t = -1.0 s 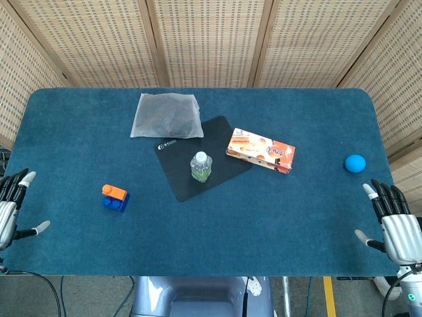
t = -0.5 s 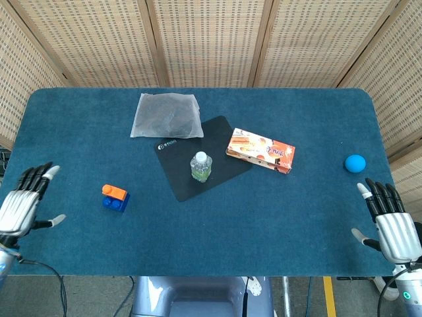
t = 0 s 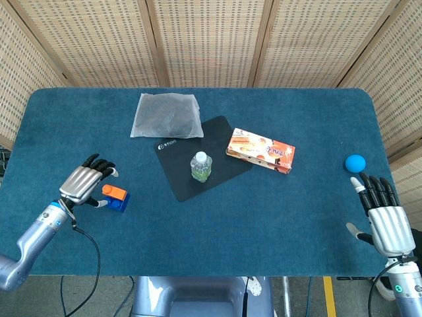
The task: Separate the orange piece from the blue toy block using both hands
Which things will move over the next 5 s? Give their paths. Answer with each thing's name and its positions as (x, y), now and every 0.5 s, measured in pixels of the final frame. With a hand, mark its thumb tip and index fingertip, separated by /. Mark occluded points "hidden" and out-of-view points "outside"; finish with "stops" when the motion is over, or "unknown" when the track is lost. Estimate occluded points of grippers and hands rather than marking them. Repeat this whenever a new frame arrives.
orange toy block piece: (114, 192) (114, 192) (114, 192) (113, 159) (149, 143) (184, 145) (194, 153) (194, 155) (153, 145) (120, 157) (103, 173)
blue toy block: (116, 201) (116, 201) (117, 201) (127, 168) (163, 149) (198, 150) (207, 156) (212, 156) (254, 155) (268, 169) (252, 179)
left robot hand: (106, 202)/(117, 175) (111, 200)/(119, 180) (115, 198)/(117, 184) (115, 166)/(113, 153) (148, 149)/(148, 135) (183, 150)/(183, 137) (191, 157)/(192, 144) (194, 158)/(191, 147) (154, 148)/(151, 135) (121, 162)/(120, 148) (101, 180)/(96, 152)
right robot hand: (347, 224)/(352, 178) (349, 223)/(356, 176) (347, 223)/(352, 178) (332, 215)/(333, 168) (297, 192)/(291, 143) (248, 182)/(237, 130) (220, 175)/(211, 129) (216, 172)/(212, 140) (257, 170)/(253, 141) (272, 182)/(266, 154) (284, 196)/(278, 160)

